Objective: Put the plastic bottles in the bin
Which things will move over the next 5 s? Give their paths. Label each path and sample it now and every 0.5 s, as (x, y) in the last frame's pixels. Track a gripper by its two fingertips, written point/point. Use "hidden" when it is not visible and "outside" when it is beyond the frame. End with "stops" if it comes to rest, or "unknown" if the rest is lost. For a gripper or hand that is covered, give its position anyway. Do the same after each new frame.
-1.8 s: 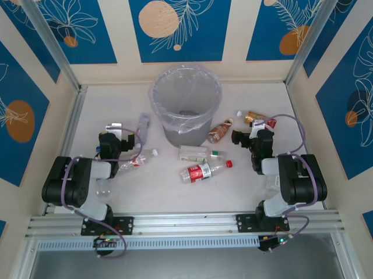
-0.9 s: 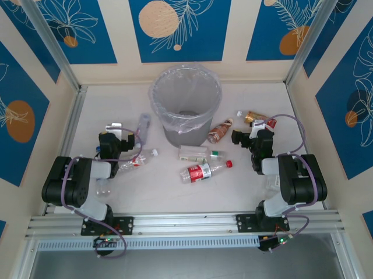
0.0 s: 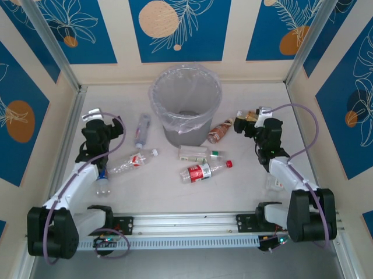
clear bottle with blue Pepsi label: (102, 171) (102, 171) (102, 171) (103, 172) (104, 172) (103, 168) (103, 163) (103, 154) (109, 131) (118, 98) (133, 63)
clear bottle with white cap and red-white label: (132, 162) (132, 162) (132, 162) (133, 162) (134, 161) (135, 160) (135, 159) (136, 157) stops
robot's left gripper: (94, 126)/(115, 119) (83, 152)/(102, 139) (85, 151)/(105, 142) (92, 151)/(106, 148) (97, 154)/(104, 153) (96, 151)/(102, 150) (95, 142)/(101, 141) (96, 128)/(103, 127) (86, 105)/(93, 102) (93, 75)/(98, 71) (102, 38)/(106, 34)
robot's right gripper: (239, 118)/(259, 119) (243, 122)/(262, 127) (248, 123)/(267, 129) (251, 122)/(270, 129) (251, 123)/(271, 130) (251, 123)/(270, 130) (249, 126)/(268, 134) (247, 125)/(264, 134) (240, 125)/(257, 133) stops

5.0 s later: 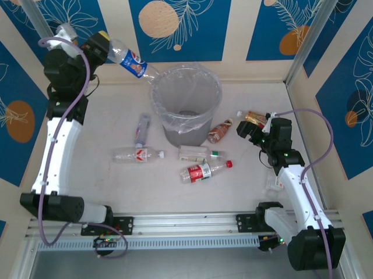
clear bottle with blue Pepsi label: (133, 63) (180, 87) (189, 103) (190, 110) (189, 115) (189, 115) hidden (189, 113) stops
robot's left gripper: (102, 38)/(105, 34) (167, 54)/(172, 53) (194, 79)/(200, 81) (190, 87)/(195, 88) (188, 96)/(195, 97) (184, 94)/(199, 96) (185, 92)/(204, 96) (155, 103)/(175, 105) (126, 114)/(149, 110) (121, 119)/(144, 113) (119, 119)/(142, 113)
robot's right gripper: (242, 125)/(259, 133) (242, 126)/(260, 134) (241, 127)/(258, 135) (241, 129)/(259, 137) (241, 129)/(259, 138) (242, 129)/(259, 138) (238, 131)/(254, 142) (235, 124)/(250, 137) (228, 116)/(241, 126) (224, 118)/(236, 126) (223, 121)/(231, 126)

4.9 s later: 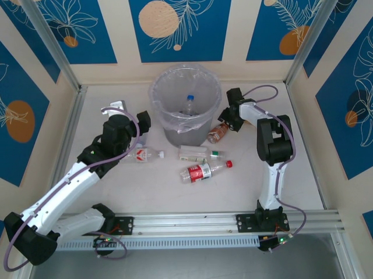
brown Nescafe bottle: (220, 131) (221, 131) (222, 130) (227, 130) (232, 121) (231, 107) (208, 88) (199, 83) (197, 95) (196, 109) (194, 115)
robot's left gripper: (119, 119)/(142, 113) (119, 119)/(142, 113) (120, 120)/(143, 114) (121, 120)/(143, 114) (109, 130)/(129, 119) (115, 135)/(133, 124) (119, 136)/(137, 125) (121, 137)/(139, 126) stops
robot's right gripper: (223, 121)/(233, 127) (224, 121)/(229, 124) (226, 117)/(232, 120) (233, 115)/(239, 118) (241, 103)/(246, 107) (238, 87)/(243, 90) (211, 65)/(215, 66) (198, 63)/(204, 63) (186, 81)/(194, 79) (187, 90)/(198, 86) (182, 89)/(194, 85)

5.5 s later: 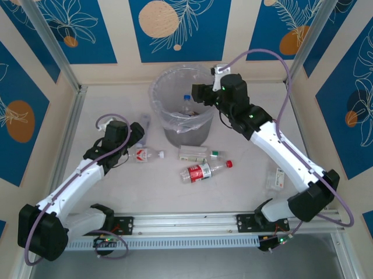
clear bottle with white cap and red-white label: (137, 155) (137, 155) (137, 155) (137, 155) (137, 155) (137, 156) (136, 156) (133, 157) (129, 159) (128, 158) (130, 151)
robot's left gripper: (121, 142)/(137, 129) (119, 148)/(131, 131) (121, 162)/(127, 141) (121, 164)/(124, 144) (124, 163)/(128, 144) (120, 165)/(124, 149) (120, 162)/(123, 151) (115, 162)/(119, 151) (108, 155)/(117, 144) (110, 149)/(121, 142) (116, 138)/(127, 132)
robot's right gripper: (196, 85)/(214, 83) (226, 96)/(247, 100) (235, 113)/(252, 121) (236, 112)/(253, 120) (238, 112)/(256, 121) (239, 114)/(257, 123) (240, 114)/(257, 123) (240, 114)/(258, 123) (240, 114)/(258, 123) (240, 114)/(257, 123) (237, 115)/(255, 123)

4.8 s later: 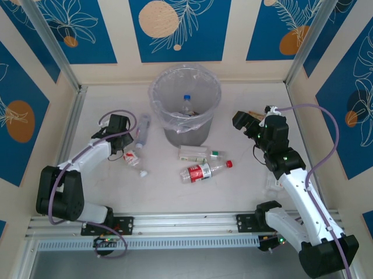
clear bottle with white cap and red-white label: (129, 156) (132, 140) (135, 116) (150, 94) (163, 84) (171, 77) (172, 79) (173, 85) (174, 94) (176, 103) (177, 107)
robot's left gripper: (114, 144)/(125, 138) (117, 124)/(128, 118) (123, 98)/(135, 92) (142, 74)/(152, 68) (157, 65)/(165, 58) (166, 53)/(176, 49) (169, 58)/(181, 58) (175, 63)/(187, 68) (178, 70)/(190, 77) (178, 73)/(192, 81) (177, 73)/(195, 82)
robot's right gripper: (239, 114)/(256, 124) (234, 118)/(254, 123) (230, 124)/(251, 125) (228, 126)/(248, 125) (228, 126)/(248, 126) (230, 127)/(250, 126) (231, 127)/(251, 127) (232, 128)/(252, 128) stops

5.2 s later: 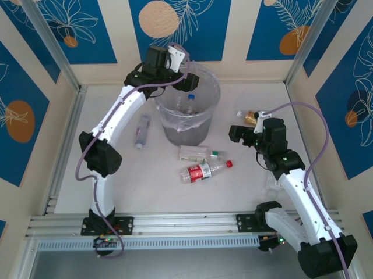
clear bottle with red cap and red label: (205, 171) (205, 171) (205, 171) (205, 171) (203, 170) (202, 170) (202, 174) (204, 174) (207, 173) (215, 165) (223, 155)
robot's left gripper: (180, 72)/(198, 80) (168, 83)/(186, 88) (135, 109)/(156, 112) (122, 127)/(144, 125) (120, 127)/(142, 124) (120, 128)/(142, 124) (119, 129)/(141, 125) (119, 129)/(141, 126) (119, 129)/(141, 125) (122, 130)/(144, 126) (125, 129)/(146, 125)
robot's right gripper: (234, 127)/(255, 129) (233, 138)/(250, 147) (224, 156)/(238, 172) (220, 160)/(231, 177) (221, 161)/(228, 175) (221, 160)/(226, 174) (223, 164)/(226, 174) (225, 166)/(227, 172) (227, 158)/(230, 164) (232, 144)/(237, 149) (242, 125)/(247, 129)

